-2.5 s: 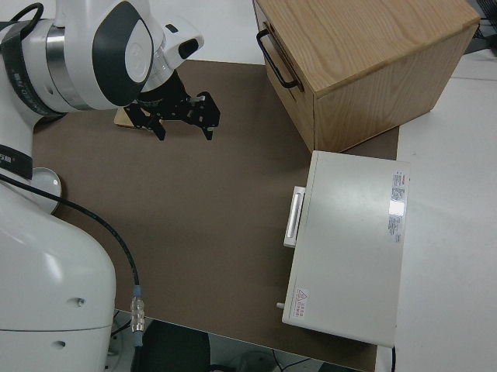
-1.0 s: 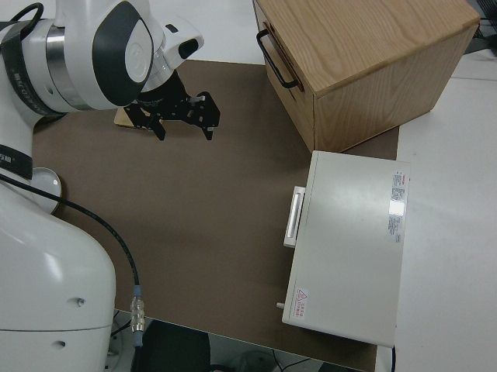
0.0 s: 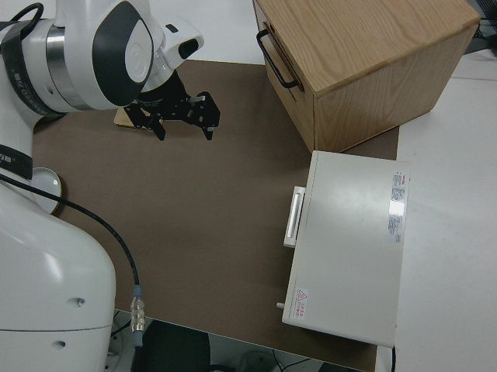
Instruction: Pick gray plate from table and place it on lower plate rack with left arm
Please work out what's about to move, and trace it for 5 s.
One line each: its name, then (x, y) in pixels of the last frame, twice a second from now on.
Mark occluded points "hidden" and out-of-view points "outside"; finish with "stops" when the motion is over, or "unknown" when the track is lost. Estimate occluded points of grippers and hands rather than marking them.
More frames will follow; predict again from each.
gray plate: (34, 194) (34, 194) (34, 194) (34, 194) (34, 194) (34, 194) (34, 194) (30, 189) (24, 182) hidden hidden

